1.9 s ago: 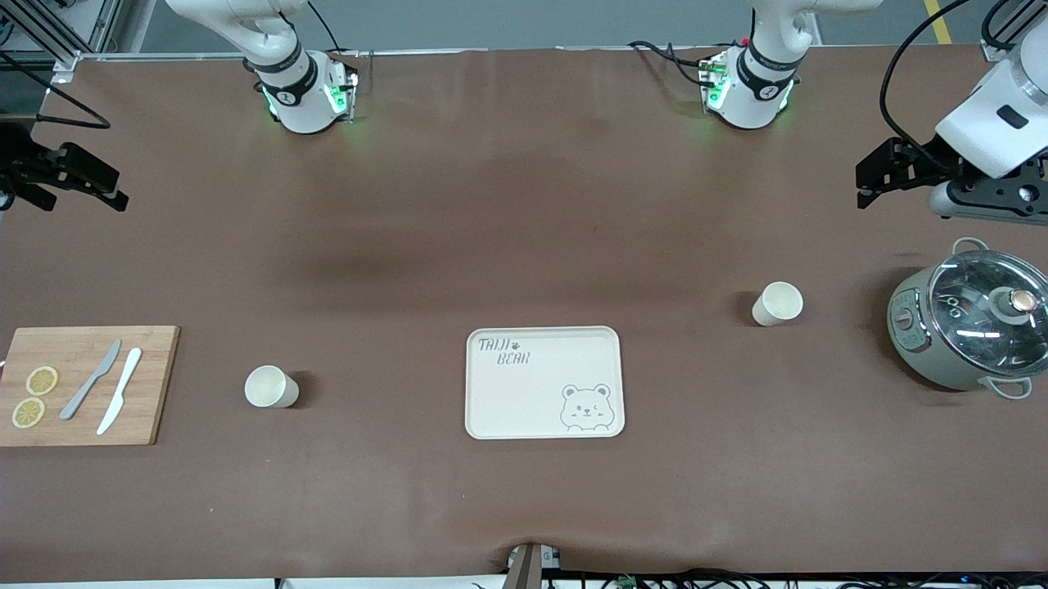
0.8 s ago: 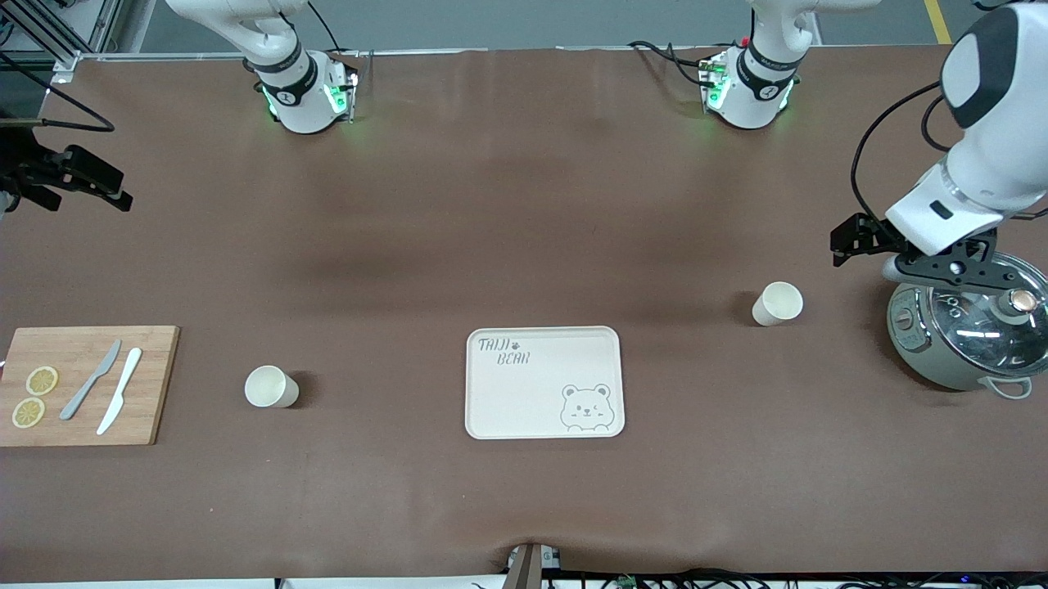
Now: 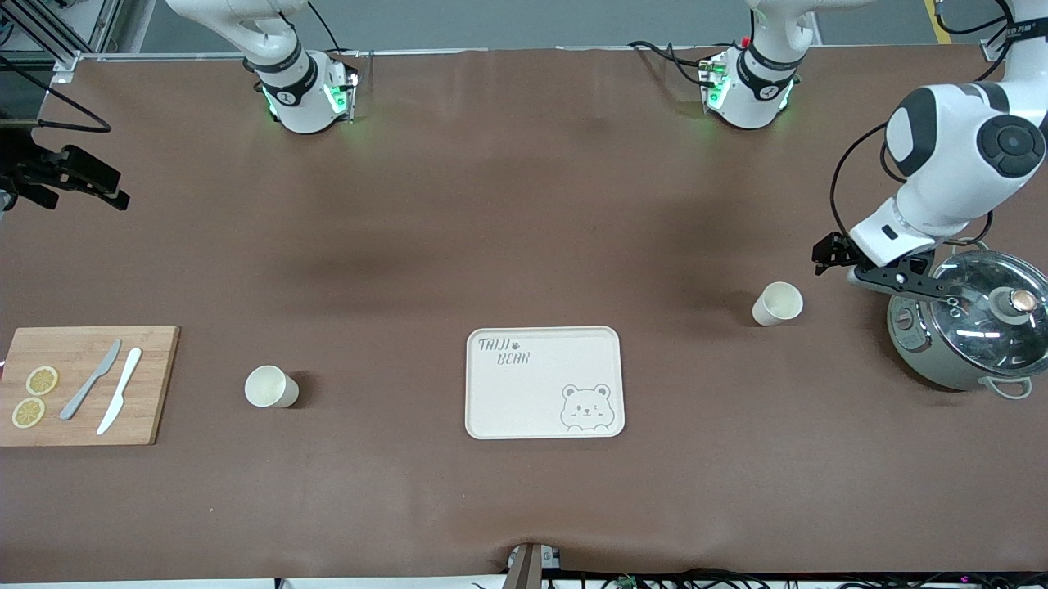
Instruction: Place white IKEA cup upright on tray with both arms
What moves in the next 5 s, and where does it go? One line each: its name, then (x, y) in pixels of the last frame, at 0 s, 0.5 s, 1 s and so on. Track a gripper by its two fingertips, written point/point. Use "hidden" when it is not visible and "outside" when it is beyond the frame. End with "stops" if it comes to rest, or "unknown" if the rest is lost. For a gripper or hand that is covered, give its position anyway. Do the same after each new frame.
white cup: (778, 304) (778, 304) (778, 304) (777, 304) (777, 304) (772, 306) (754, 315) (719, 318) (661, 321) (623, 331) (607, 341)
robot's left gripper: (820, 271)/(873, 283) (808, 292)/(856, 304) (798, 299)/(844, 309) (787, 298)/(832, 308) (777, 300)/(821, 310) (779, 306)/(796, 310) (786, 315)/(788, 315) (736, 324)/(738, 324) (668, 318)/(669, 318) (631, 331)/(633, 331) (624, 341)/(626, 341)
robot's right gripper: (60, 204)/(125, 205) (44, 216)/(107, 221) (44, 225)/(108, 228) (73, 277)/(134, 280) (139, 341)/(193, 343) (182, 383)/(233, 383) (167, 394)/(218, 394) (187, 403)/(235, 402) (202, 402)/(249, 401) (215, 401)/(261, 399) (223, 401)/(268, 399)

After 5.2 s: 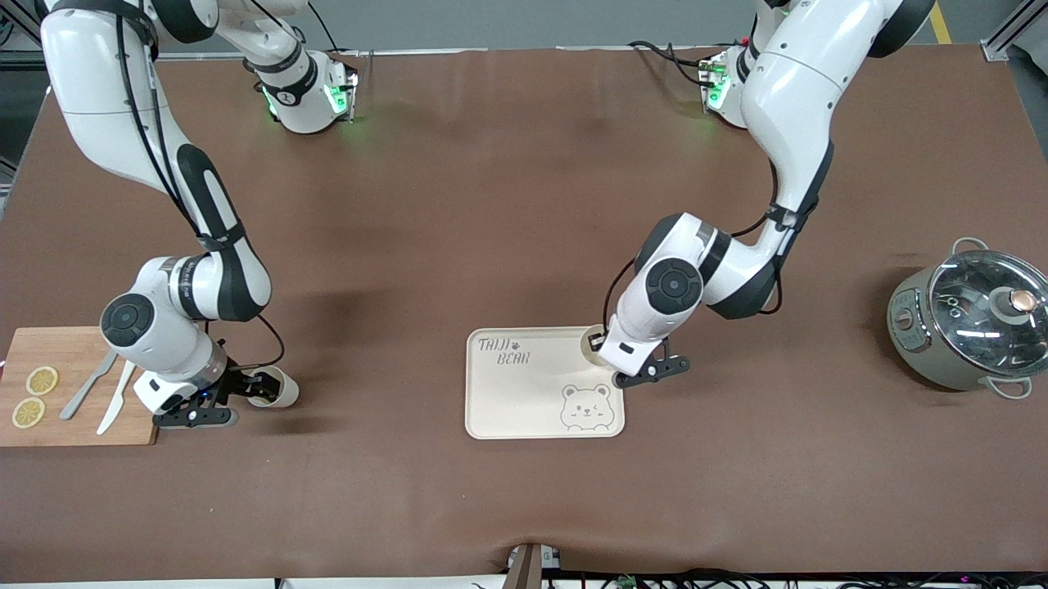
white cup: (270, 388) (270, 389) (273, 395) (286, 394) (329, 402) (393, 401) (428, 402) (454, 401) (478, 397) (499, 387) (508, 382)
robot's left gripper: (613, 345)/(615, 345) (603, 348)/(605, 348) (600, 354)/(601, 354) (597, 356)/(605, 353) (584, 363)/(622, 351) (611, 362)/(656, 345) (705, 373)/(754, 358) (770, 378)/(822, 368) (832, 310)/(897, 308) (844, 255)/(915, 258) (848, 237)/(921, 242)
robot's right gripper: (227, 401)/(272, 399) (252, 402)/(268, 401) (259, 402)/(262, 402) (266, 396)/(268, 396) (302, 402)/(304, 403) (381, 399)/(383, 400) (415, 403)/(417, 404) (440, 403)/(443, 404) (464, 401)/(466, 401) (487, 389)/(489, 390) (496, 382)/(498, 383)

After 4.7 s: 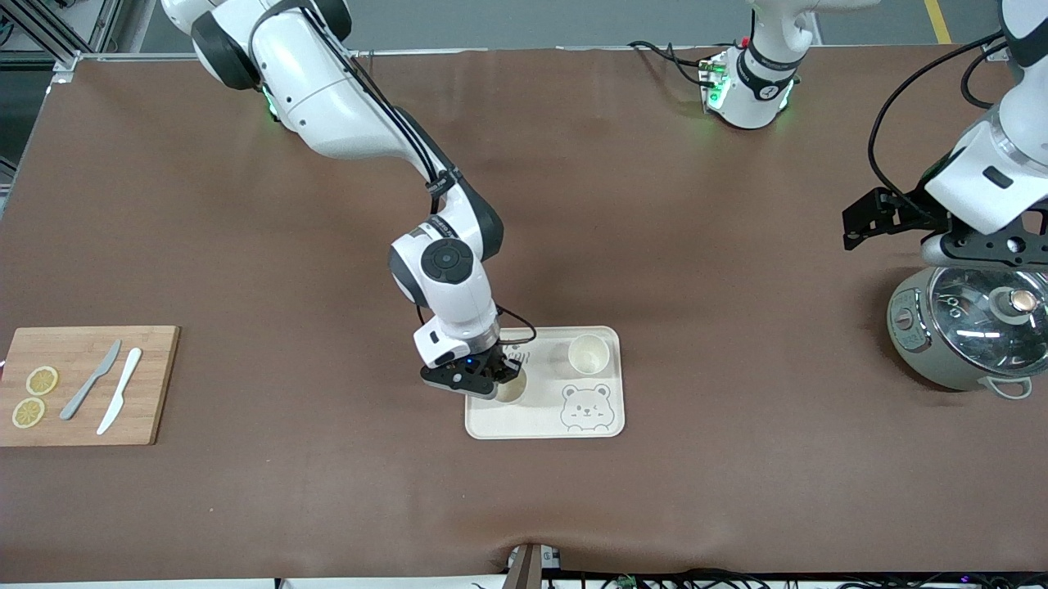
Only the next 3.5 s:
robot's left gripper: (848, 245)/(920, 249) (851, 227)/(925, 232) (858, 217)/(933, 226) stops
robot's right gripper: (492, 385)/(494, 386) (496, 384)/(499, 385) (487, 385)/(505, 389) (452, 375)/(498, 388) (300, 288)/(361, 298) (71, 275)/(136, 280) outside/(58, 292) (12, 282)/(89, 280)

